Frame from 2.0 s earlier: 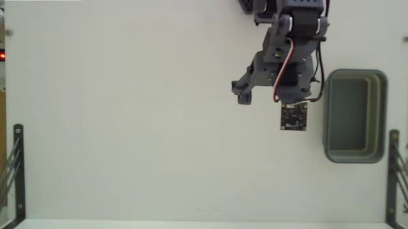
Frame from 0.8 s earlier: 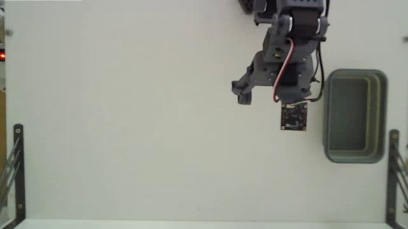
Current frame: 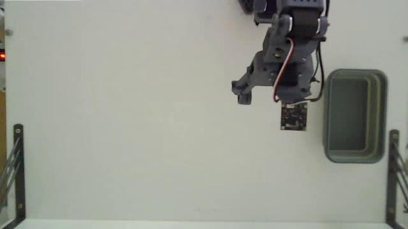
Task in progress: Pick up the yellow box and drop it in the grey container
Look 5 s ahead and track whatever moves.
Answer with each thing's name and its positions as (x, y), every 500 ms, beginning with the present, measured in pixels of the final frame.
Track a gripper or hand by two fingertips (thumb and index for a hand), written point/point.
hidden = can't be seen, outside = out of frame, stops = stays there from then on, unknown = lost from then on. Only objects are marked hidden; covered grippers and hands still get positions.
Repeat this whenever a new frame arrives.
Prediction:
human hand: outside outside outside outside outside outside outside outside outside (143, 85)/(110, 95) (143, 74)/(121, 85)

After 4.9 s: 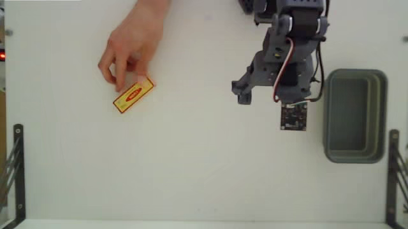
human hand: (142, 81)/(119, 90) (154, 27)/(137, 49) outside outside outside outside outside outside outside outside outside

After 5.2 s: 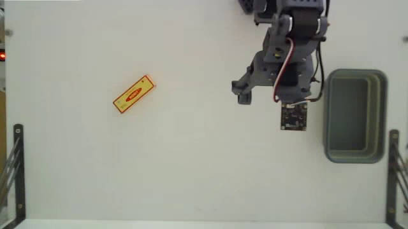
gripper: (279, 97)/(278, 45) (279, 97)/(278, 45) (279, 97)/(278, 45) (279, 97)/(278, 45) (275, 97)/(276, 45) (246, 92)/(262, 44) (217, 79)/(248, 39) (197, 63)/(237, 32) (197, 63)/(237, 32) (193, 59)/(235, 30) (191, 57)/(234, 29)

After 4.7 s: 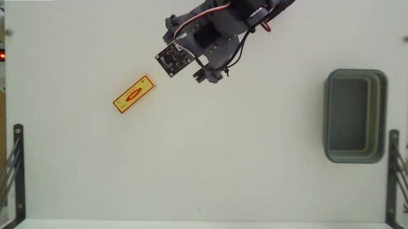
gripper: (191, 57)/(234, 29) (191, 57)/(234, 29) (191, 58)/(234, 30) (181, 67)/(225, 38) (166, 81)/(211, 51) (151, 95)/(195, 66) (143, 102)/(188, 72) (140, 105)/(185, 75) (139, 106)/(184, 76) stops

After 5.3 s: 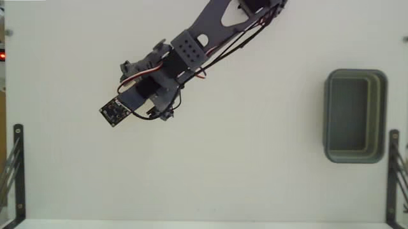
gripper: (139, 107)/(182, 78) (139, 107)/(181, 79) (140, 106)/(182, 78) (140, 106)/(182, 78) (140, 107)/(181, 80) (140, 107)/(179, 81) (140, 107)/(177, 82) (140, 107)/(175, 84) (140, 107)/(173, 85) (140, 108)/(171, 86) (140, 108)/(169, 88)

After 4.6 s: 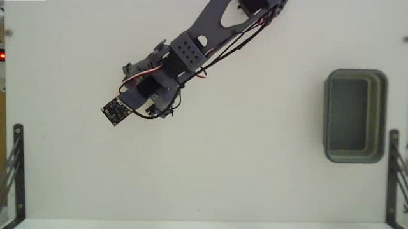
gripper: (140, 108)/(171, 87) (140, 108)/(169, 88) (139, 108)/(167, 90) (139, 108)/(164, 91) (139, 108)/(162, 93) (139, 109)/(160, 94) (139, 109)/(158, 96) (139, 109)/(156, 97) (139, 109)/(154, 99) (139, 109)/(151, 100) (139, 109)/(149, 102)

